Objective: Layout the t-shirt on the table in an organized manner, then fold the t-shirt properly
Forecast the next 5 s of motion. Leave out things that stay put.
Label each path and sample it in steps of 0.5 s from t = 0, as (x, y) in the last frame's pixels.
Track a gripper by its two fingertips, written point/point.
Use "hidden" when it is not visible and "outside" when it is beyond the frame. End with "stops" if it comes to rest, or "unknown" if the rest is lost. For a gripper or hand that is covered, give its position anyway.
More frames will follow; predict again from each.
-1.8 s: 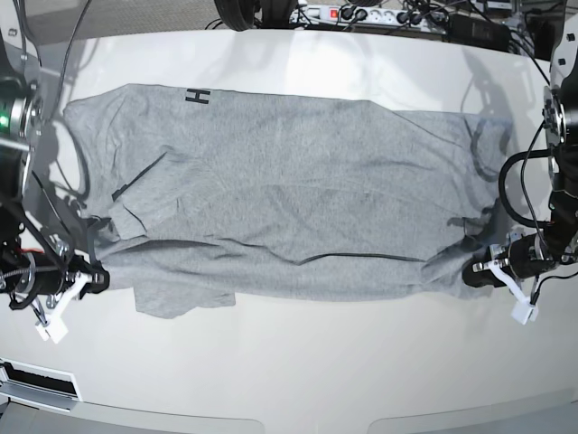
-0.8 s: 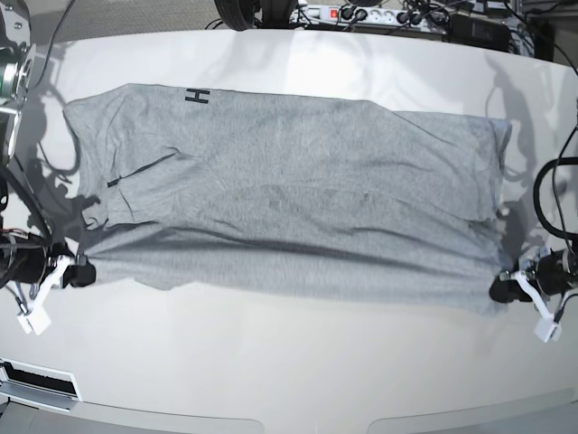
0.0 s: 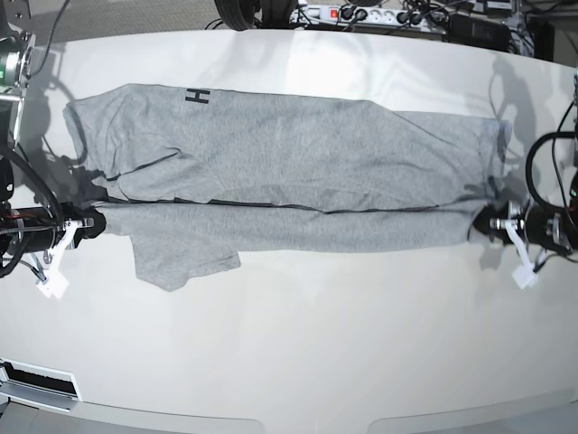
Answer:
grey t-shirt: (275, 175) (274, 170) (272, 165) (270, 163) (267, 163) (267, 164) (266, 167) (272, 159) (269, 150) stops
robot's left gripper: (485, 224)/(483, 224) (501, 219)/(499, 219) (509, 214)/(508, 214) (511, 194)/(497, 194) (510, 200)/(496, 201) (511, 198)/(497, 198) (509, 199)/(496, 199) (511, 198)/(497, 199) (525, 207)/(511, 207) (575, 244)/(564, 251) (573, 249)/(566, 257)
robot's right gripper: (106, 229)/(104, 229) (91, 237)/(89, 237) (94, 232)/(92, 232) (98, 213)/(79, 221) (144, 277)/(120, 281) (168, 252)/(141, 254) (173, 264)/(171, 265) (167, 182)/(165, 184) (137, 115)/(135, 117) (119, 163)/(109, 172) (143, 157)/(142, 157)

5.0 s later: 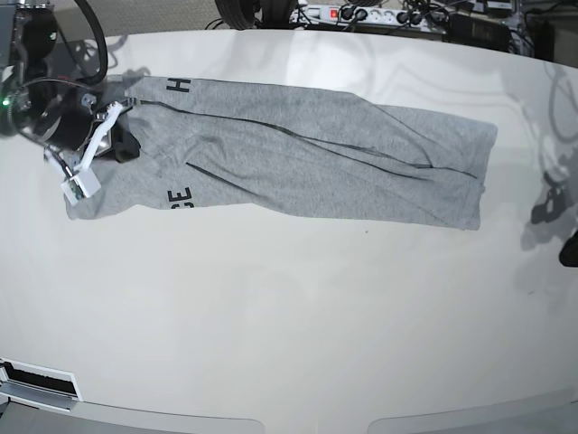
grey t-shirt: (269, 150) (269, 151) (269, 152) (275, 152) (325, 153) (326, 157) (306, 156) (290, 156) (280, 156) (280, 156) (273, 151)
robot's left gripper: (573, 249)/(566, 257) (520, 181)/(508, 191) (486, 169)/(472, 177) (440, 163)/(437, 164) (499, 170)/(498, 171) (504, 189)/(502, 189) (419, 175)/(418, 174) (366, 193)/(352, 177) (374, 198)/(374, 198) (480, 239)/(480, 239) (488, 241)/(488, 241)
robot's right gripper: (143, 157)/(142, 157) (143, 147)/(142, 148) (143, 146)/(142, 147) (143, 146)/(142, 146) (147, 161)/(146, 162) (152, 165)/(148, 166) (153, 176)/(150, 177) (154, 174)/(149, 176) (156, 206)/(144, 211) (153, 169)/(128, 168) (189, 164)/(174, 161)

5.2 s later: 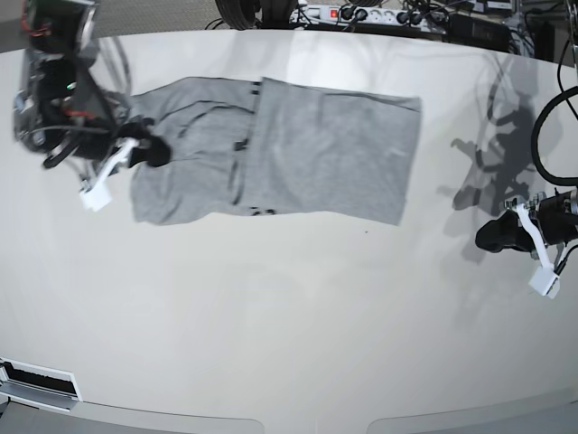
grey t-shirt: (269, 148) (215, 146) (221, 163) (249, 153) (276, 144) (288, 140) (289, 141) (281, 162) (263, 182) stops
robot's left gripper: (488, 241)/(488, 241) (489, 241)/(489, 241) (489, 241)/(489, 241) (489, 241)/(489, 241) (478, 236)/(477, 236) (359, 167)/(359, 166) (286, 66)/(286, 66) (313, 122)/(312, 121) (338, 206)/(338, 206) (358, 201)/(358, 201) (410, 81)/(410, 80)
robot's right gripper: (166, 163)/(163, 162) (113, 179)/(109, 182) (189, 203)/(183, 207) (370, 140)/(346, 172) (332, 176)/(299, 226) (253, 260)/(252, 261) (248, 221)/(248, 222) (246, 184)/(245, 185) (210, 152)/(209, 153) (152, 184)/(152, 185) (113, 108)/(112, 109)

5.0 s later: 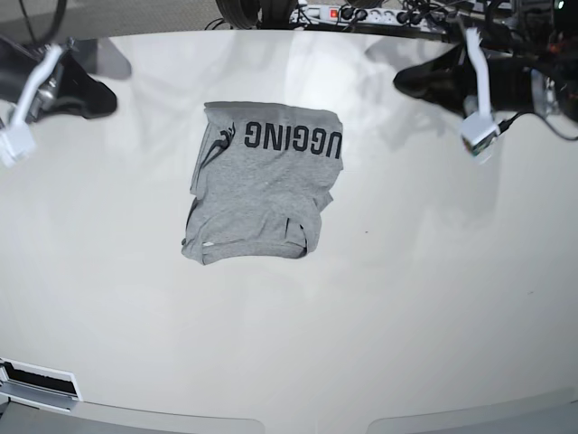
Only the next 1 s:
robot's left gripper: (410, 81)/(410, 80) outside outside
robot's right gripper: (113, 108)/(112, 109) outside outside

